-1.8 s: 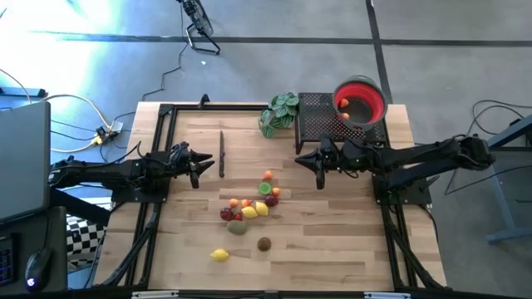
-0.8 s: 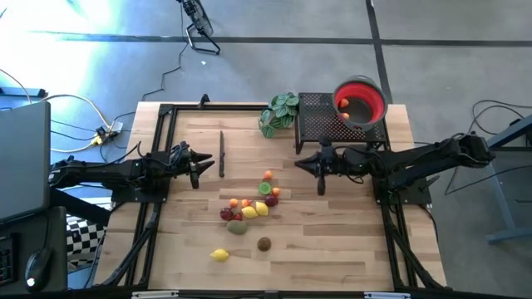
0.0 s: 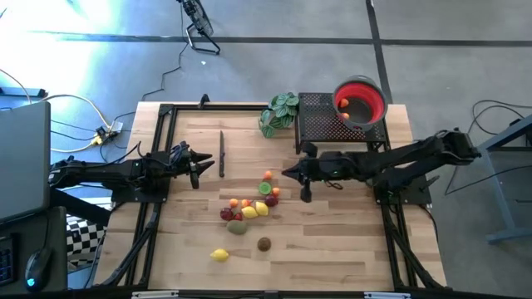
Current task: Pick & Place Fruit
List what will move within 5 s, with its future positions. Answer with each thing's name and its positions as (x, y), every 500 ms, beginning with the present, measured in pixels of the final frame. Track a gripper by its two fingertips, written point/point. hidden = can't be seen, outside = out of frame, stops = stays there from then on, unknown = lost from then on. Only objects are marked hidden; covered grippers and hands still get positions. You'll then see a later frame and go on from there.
robot's right gripper: (282, 173)/(282, 173) (277, 184)/(277, 184) (277, 191)/(278, 181) (276, 195)/(278, 182) (275, 198)/(277, 187) stops

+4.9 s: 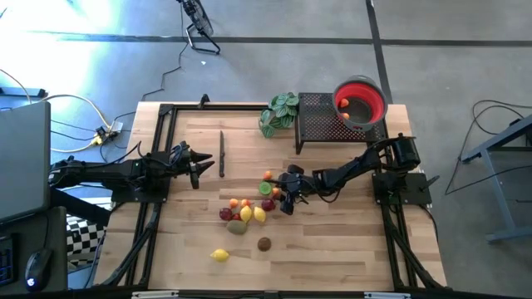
small orange fruit: (275, 191) (275, 191) (277, 187) (285, 169) (312, 133) (337, 101) (350, 91) hidden hidden hidden (355, 108)
robot's right gripper: (272, 197)/(274, 188) (272, 196)/(274, 189) (273, 193)/(274, 186) (282, 172)/(285, 166) (302, 138)/(306, 132) (335, 100)/(343, 97) (346, 93)/(354, 90) (346, 96)/(356, 92) (340, 97)/(353, 93) (322, 109)/(331, 103) (300, 140)/(303, 133)

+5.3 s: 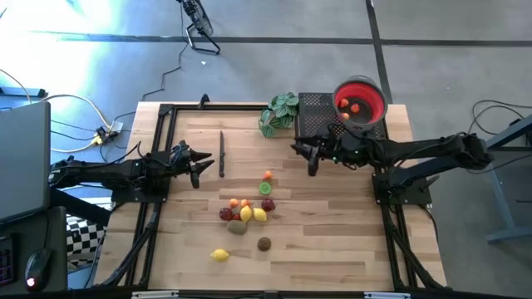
robot's right gripper: (291, 145)/(294, 139) (288, 153)/(289, 149) (288, 162)/(288, 158) (276, 172)/(276, 167) (269, 174)/(270, 170) (272, 177)/(272, 173) (277, 176)/(278, 172) (274, 167)/(275, 163) (273, 165)/(274, 161) (273, 160)/(275, 157) (271, 154)/(271, 154)

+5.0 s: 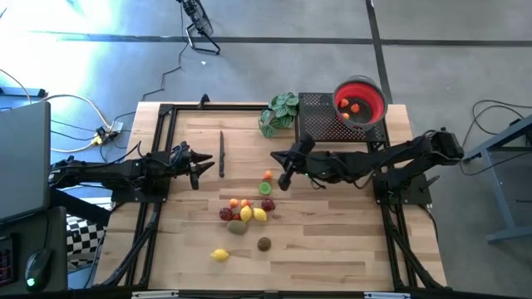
robot's right gripper: (271, 154)/(271, 154) (262, 160)/(262, 160) (263, 161)/(263, 161) (262, 171)/(263, 168) (260, 182)/(256, 164) (259, 190)/(252, 172) (259, 185)/(250, 170) (259, 186)/(248, 171) (269, 192)/(257, 179) stops

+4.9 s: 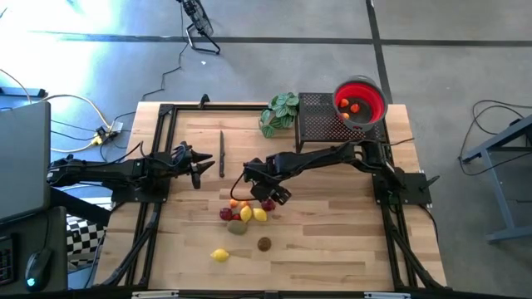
robot's right gripper: (268, 194)/(257, 182) (269, 193)/(259, 180) (264, 194)/(254, 180) (265, 195)/(255, 182) (264, 193)/(257, 184) (263, 193)/(257, 183) (261, 198)/(256, 185) (259, 198)/(255, 185) stops

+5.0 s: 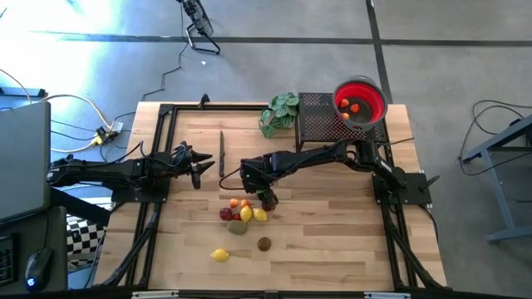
small orange fruit: (355, 108) (355, 108) (355, 108) hidden (355, 108) (366, 111) (368, 113) hidden hidden hidden (367, 113)
robot's right gripper: (257, 196)/(254, 185) (258, 180)/(256, 168) (276, 145)/(278, 132) (307, 106)/(315, 95) (330, 87)/(341, 79) (346, 87)/(354, 83) (334, 88)/(337, 86) (309, 103)/(309, 103) (281, 130)/(281, 130) (278, 153)/(278, 153) (275, 165)/(275, 165)

